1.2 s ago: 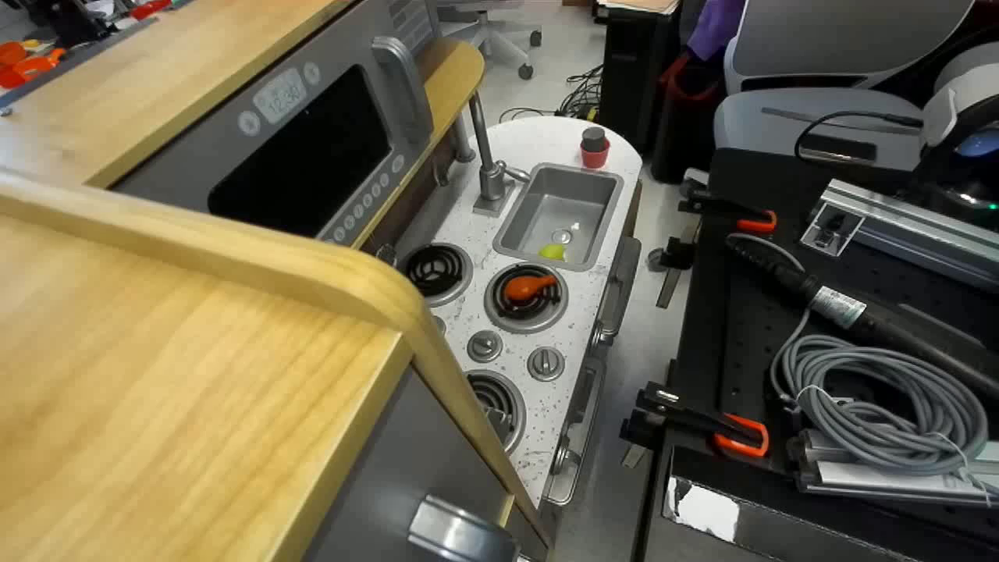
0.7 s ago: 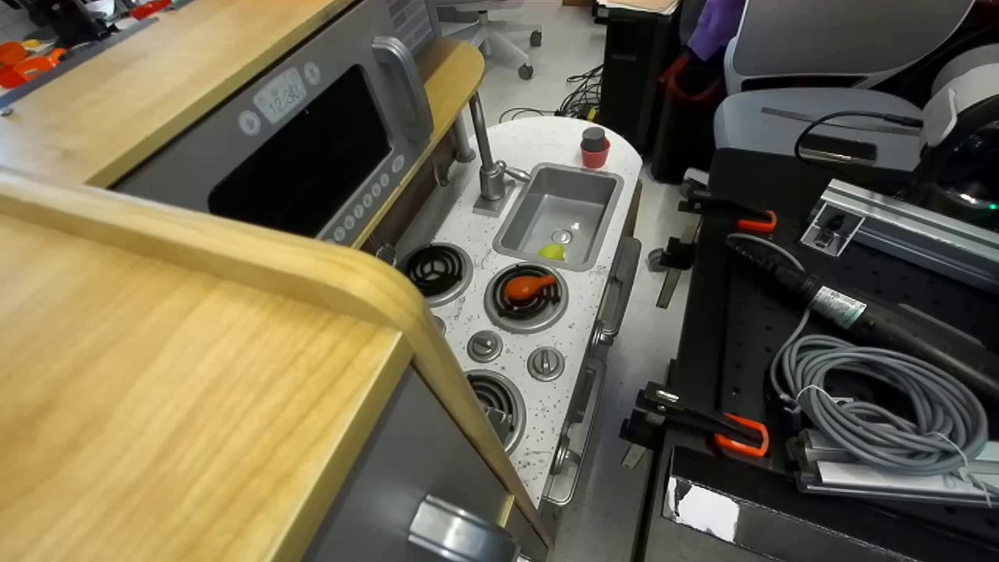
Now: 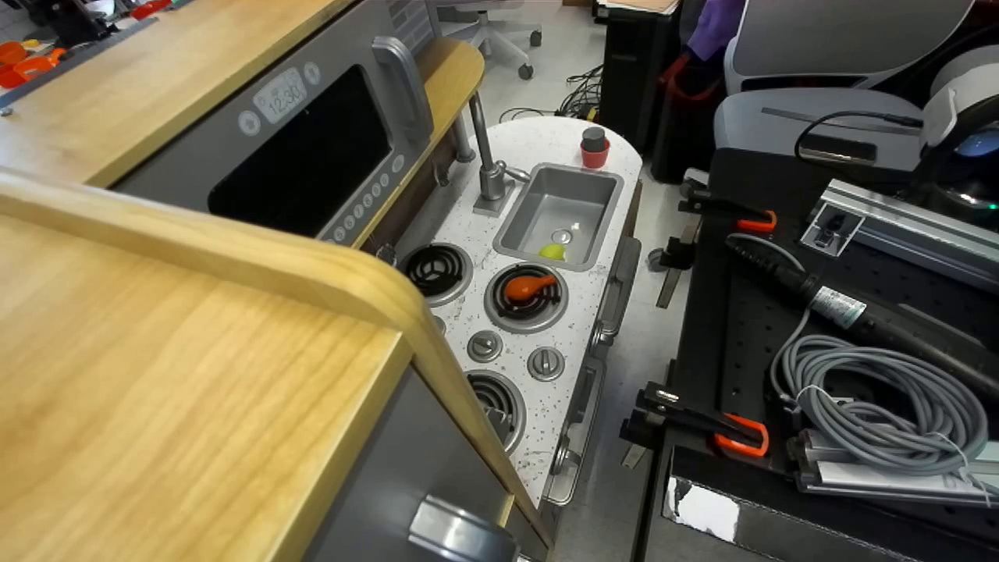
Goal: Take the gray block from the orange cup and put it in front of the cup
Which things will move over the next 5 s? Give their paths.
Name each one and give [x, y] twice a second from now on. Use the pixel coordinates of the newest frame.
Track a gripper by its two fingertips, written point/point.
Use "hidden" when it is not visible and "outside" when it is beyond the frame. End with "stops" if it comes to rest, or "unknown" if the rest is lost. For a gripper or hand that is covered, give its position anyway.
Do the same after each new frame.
gripper: outside outside outside outside [773, 20]/[755, 61] [741, 57]/[722, 93] [704, 67]/[684, 100] [659, 80]/[641, 112] [628, 87]/[611, 118] [612, 105]/[596, 136] [604, 115]/[589, 146]

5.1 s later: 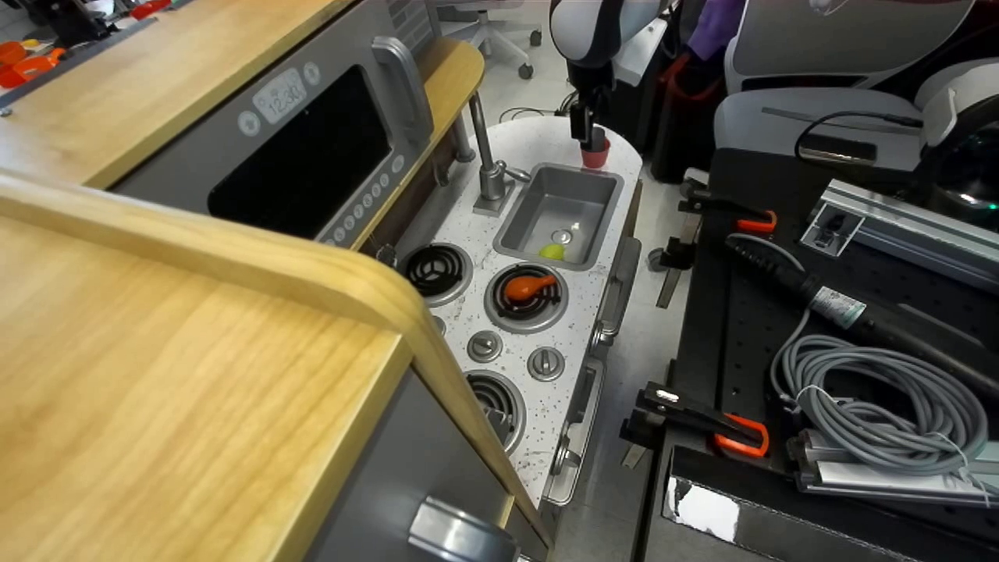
gray block: [593, 145] [593, 145] [593, 139] [600, 122] [590, 103] [567, 105] [560, 123] [559, 134] stops
gripper: [603, 116]/[588, 147] [597, 125]/[586, 148] [592, 122]/[586, 134] [598, 106]/[592, 118] [588, 84]/[581, 96] [565, 83]/[557, 95] [559, 113]/[552, 124] [563, 106]/[549, 126] [597, 48]/[577, 79] [646, 10]/[632, 40] [690, 17]/[684, 45]

